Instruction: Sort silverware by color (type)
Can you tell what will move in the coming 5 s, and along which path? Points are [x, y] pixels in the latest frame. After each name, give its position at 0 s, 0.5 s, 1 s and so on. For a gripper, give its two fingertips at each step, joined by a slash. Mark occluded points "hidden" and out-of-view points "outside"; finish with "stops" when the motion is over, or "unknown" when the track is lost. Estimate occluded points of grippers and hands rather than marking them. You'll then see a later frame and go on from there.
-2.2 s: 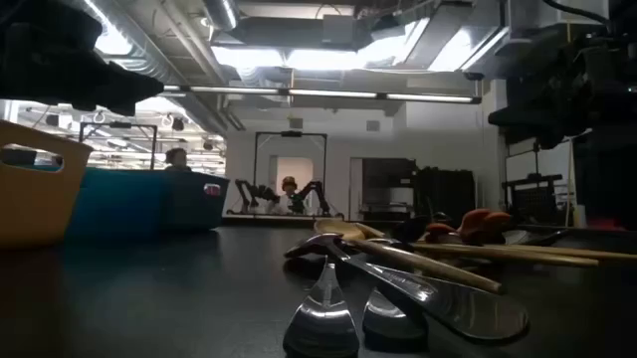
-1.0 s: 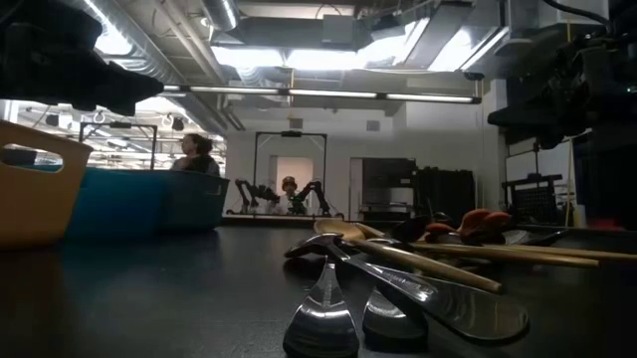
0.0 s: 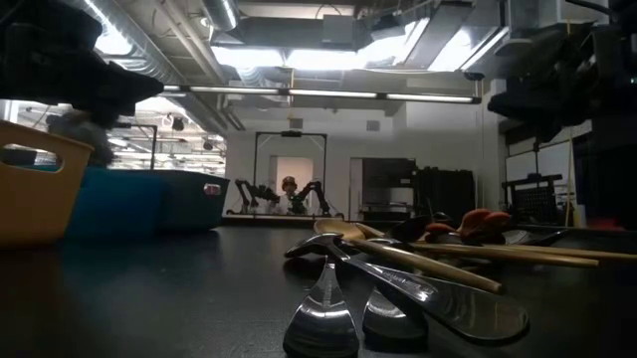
orange-handled metal spoon: [468, 225] [468, 225] [468, 225] [468, 225] [468, 225] [464, 225] [451, 225] [419, 212] [354, 162] [310, 101] [300, 79]
left gripper: [162, 85]/[162, 89] [163, 77]/[163, 83] [163, 58]/[163, 64] [163, 55]/[163, 61] [163, 55]/[163, 61] [164, 55]/[164, 61] [165, 57]/[165, 63] [164, 51]/[164, 57] [164, 41]/[164, 48] [172, 52]/[173, 60] [198, 69]/[198, 80]
right gripper: [489, 102]/[489, 108] [491, 27]/[485, 48] [424, 82]/[425, 96] [404, 174]/[419, 182] [407, 211]/[429, 215] [413, 228]/[436, 230] [412, 230]/[425, 232] [392, 219]/[399, 221] [340, 167]/[345, 171] [298, 101]/[301, 107] [288, 77]/[292, 83]

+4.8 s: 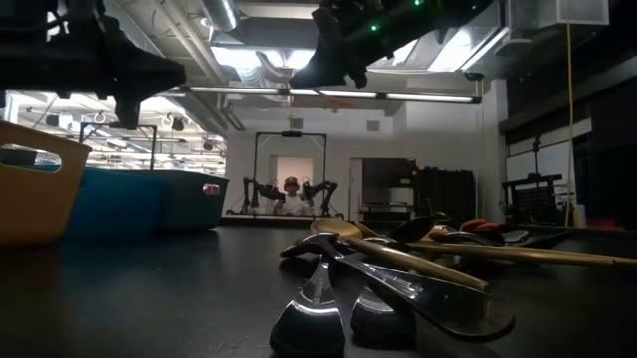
orange-handled metal spoon: [301, 82] [300, 75] [300, 69] [299, 62] [297, 49] [297, 43] stops
left gripper: [184, 70]/[185, 80] [230, 56]/[229, 67] [274, 43]/[271, 55] [287, 49]/[281, 64] [291, 40]/[285, 57] [307, 35]/[301, 54] [328, 34]/[321, 55] [333, 37]/[327, 59] [330, 46]/[327, 58] [321, 53]/[320, 59] [318, 54]/[317, 60]
right gripper: [289, 81]/[292, 87] [289, 73]/[293, 79] [290, 67]/[294, 73] [288, 58]/[292, 64] [285, 38]/[288, 44] [284, 29]/[287, 35] [284, 29]/[287, 35] [285, 30]/[288, 36] [286, 30]/[289, 36] [287, 29]/[290, 35] [288, 23]/[293, 38]

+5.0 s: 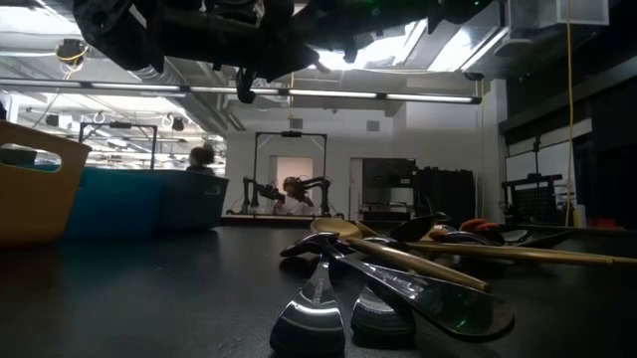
orange-handled metal spoon: [295, 44] [293, 47] [246, 69] [200, 92] [179, 120] [174, 153] hidden hidden hidden hidden hidden
left gripper: [318, 54]/[317, 60] [317, 56]/[316, 62] [257, 88]/[253, 94] [196, 120]/[191, 125] [166, 149]/[160, 153] [156, 176]/[149, 178] [154, 179]/[138, 181] [154, 176]/[128, 178] [154, 174]/[117, 176] [159, 166]/[138, 168] [162, 161]/[154, 162]
right gripper: [288, 23]/[293, 38] [292, 19]/[298, 35] [314, 47]/[320, 62] [337, 75]/[342, 89] [347, 92]/[350, 107] [349, 102]/[350, 120] [366, 114]/[374, 126] [388, 128]/[404, 131] [409, 141]/[434, 135] [425, 186]/[447, 181] [435, 219]/[453, 218]

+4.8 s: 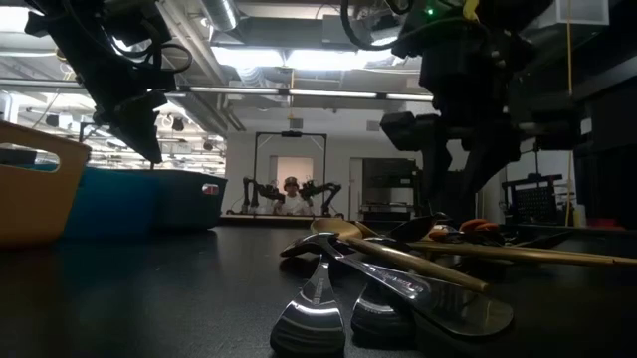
orange-handled metal spoon: [478, 229] [467, 231] [457, 233] [446, 235] [439, 235] [432, 235] [428, 235] [420, 228] [402, 212] [380, 195] [356, 176]
left gripper: [162, 161]/[154, 162] [163, 161]/[155, 162] [163, 161]/[155, 162] [163, 161]/[155, 162] [165, 160]/[158, 161] [167, 158]/[160, 160] [168, 157]/[161, 159] [170, 156]/[163, 159] [173, 154]/[167, 157] [188, 142]/[182, 148] [220, 116]/[213, 126]
right gripper: [434, 217]/[453, 215] [435, 223]/[454, 222] [437, 230]/[455, 229] [438, 237]/[456, 237] [428, 237]/[442, 237] [417, 237]/[428, 237] [411, 237]/[418, 238] [403, 230]/[409, 231] [382, 213]/[388, 215] [361, 196]/[368, 199] [341, 178]/[347, 181]

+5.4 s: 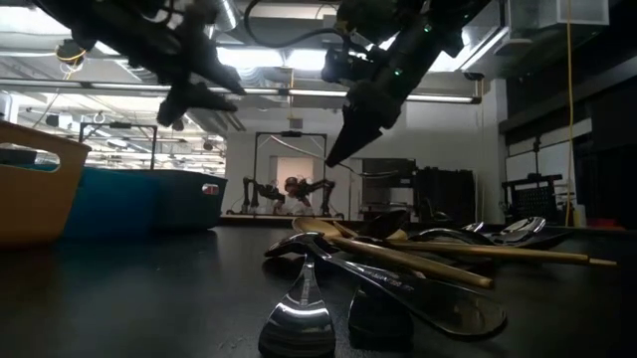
orange-handled metal spoon: [336, 161] [333, 159] [328, 155] [326, 153] [321, 149] [322, 149] [322, 149] [317, 148] [267, 126] [189, 133] [137, 161]
left gripper: [246, 94]/[238, 109] [270, 113]/[261, 131] [277, 120]/[267, 138] [281, 116]/[271, 134] [279, 118]/[272, 133] [277, 122]/[272, 131] [276, 125]/[272, 131] [274, 126]/[270, 132] [226, 104]/[222, 109] [155, 108]/[150, 113] [113, 135]/[108, 139]
right gripper: [325, 163]/[330, 167] [322, 160]/[327, 164] [317, 155]/[322, 159] [314, 153]/[319, 157] [310, 149]/[315, 153] [310, 149]/[315, 153] [310, 149]/[315, 153] [312, 141]/[318, 147] [337, 127]/[342, 133] [350, 127]/[354, 132] [349, 127]/[354, 132]

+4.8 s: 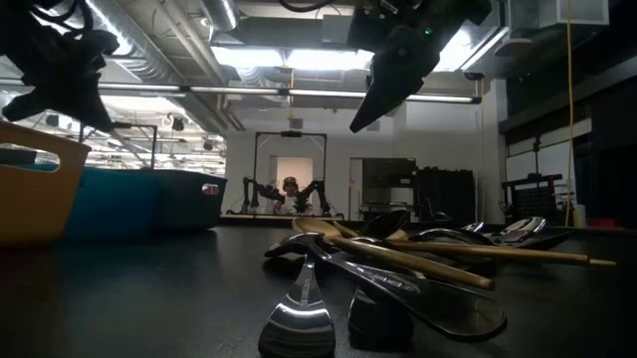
orange-handled metal spoon: [141, 155] [131, 171] [130, 176] [130, 177] [133, 175] hidden hidden hidden hidden hidden hidden
left gripper: [113, 127]/[108, 132] [113, 146]/[108, 150] [114, 154]/[109, 159] [118, 155]/[112, 161] [126, 149]/[117, 159] [128, 143]/[117, 151] [145, 116]/[136, 124] [213, 53]/[208, 66] [282, 0]/[286, 15] [355, 21]/[356, 23] [377, 127]/[371, 139]
right gripper: [349, 127]/[354, 132] [349, 127]/[354, 132] [354, 115]/[360, 120] [359, 107]/[364, 113] [359, 106]/[364, 112] [359, 105]/[364, 111] [351, 97]/[356, 103] [368, 96]/[374, 102] [410, 57]/[416, 63] [442, 54]/[448, 60] [452, 56]/[458, 61]

